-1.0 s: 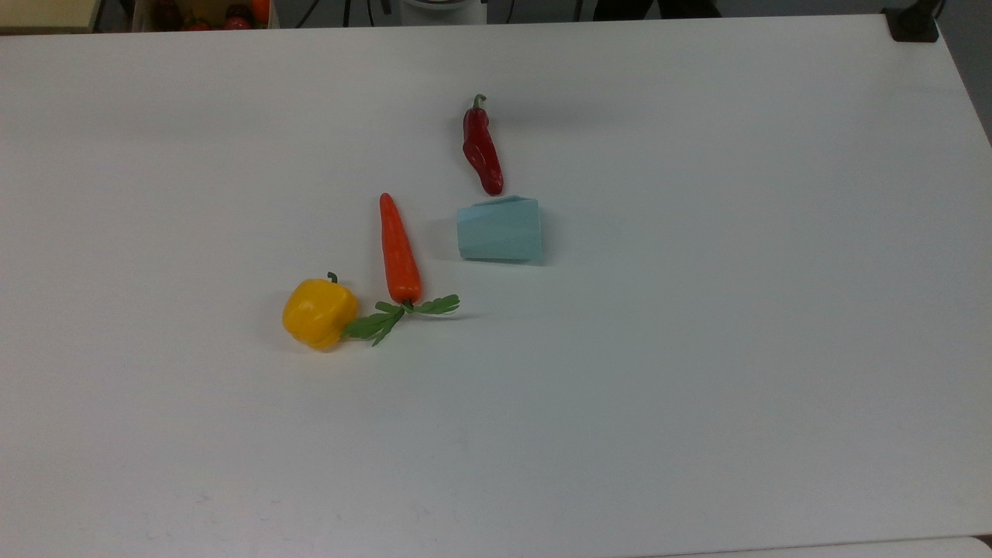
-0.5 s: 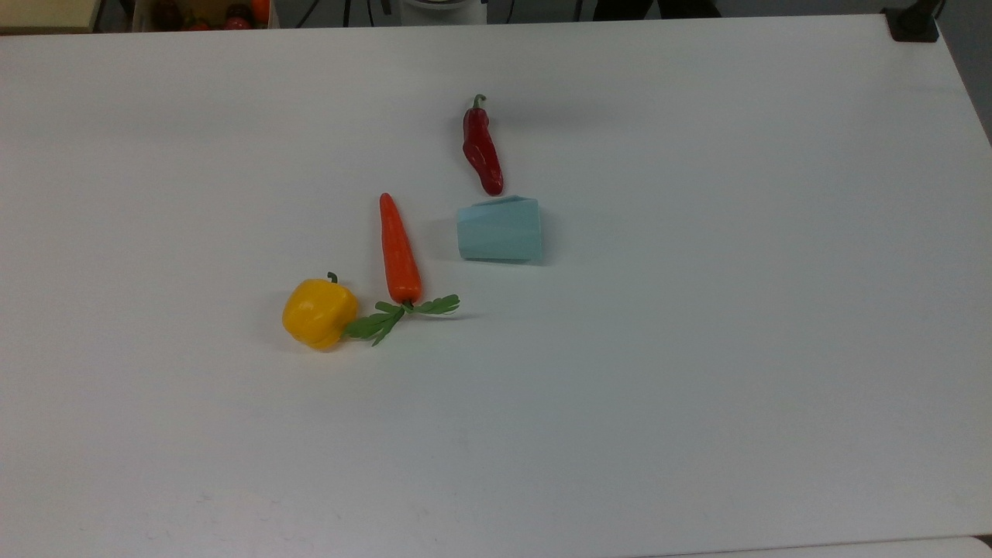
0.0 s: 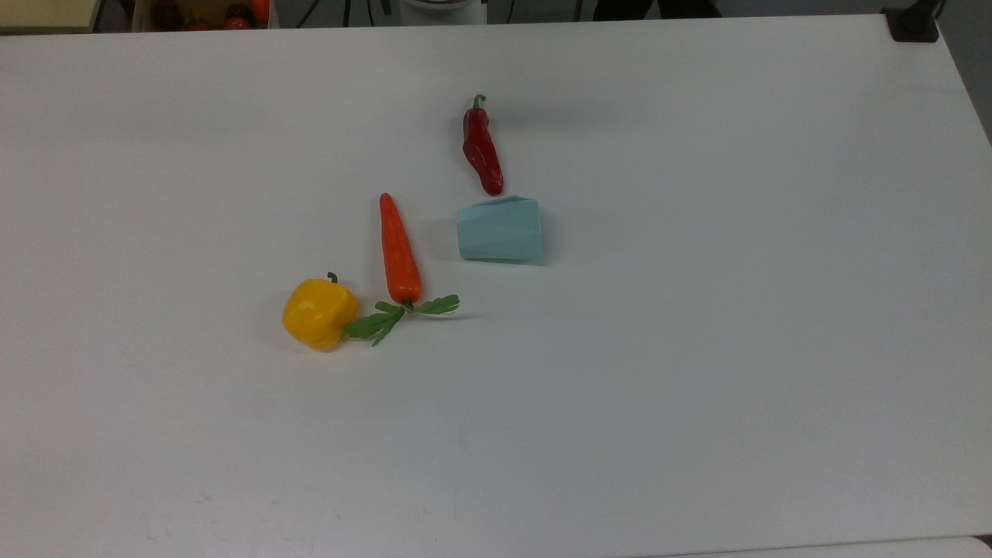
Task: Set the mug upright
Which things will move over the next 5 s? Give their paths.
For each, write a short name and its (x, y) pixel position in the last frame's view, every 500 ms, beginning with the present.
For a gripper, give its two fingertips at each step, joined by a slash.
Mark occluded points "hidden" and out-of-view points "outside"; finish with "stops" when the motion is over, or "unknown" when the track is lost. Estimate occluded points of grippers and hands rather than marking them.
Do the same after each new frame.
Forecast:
black two-finger gripper: outside outside outside outside (426, 33)/(521, 37) (494, 83)/(580, 106) (528, 163)/(597, 196) (517, 199)/(579, 230) (485, 210)/(540, 235) (473, 210)/(515, 227) (483, 208)/(516, 217)

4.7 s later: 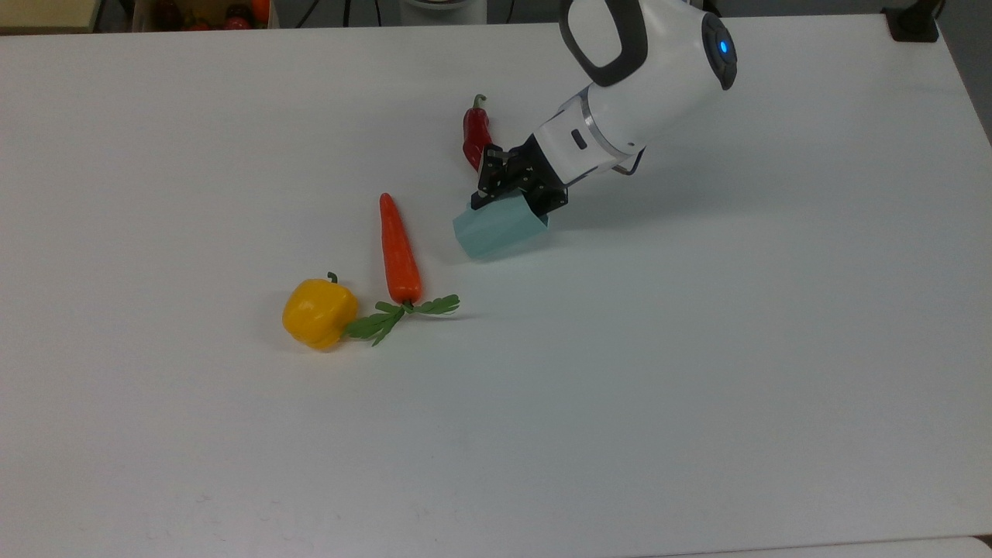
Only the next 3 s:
light blue hexagonal mug: (501, 225) (521, 212) (538, 202) (525, 225) stops
black two-finger gripper: (474, 208)/(511, 222) (490, 208)/(520, 213) (504, 210)/(526, 207) (492, 234)/(515, 230) (480, 228)/(524, 222) (457, 154)/(540, 148) (445, 16)/(541, 12)

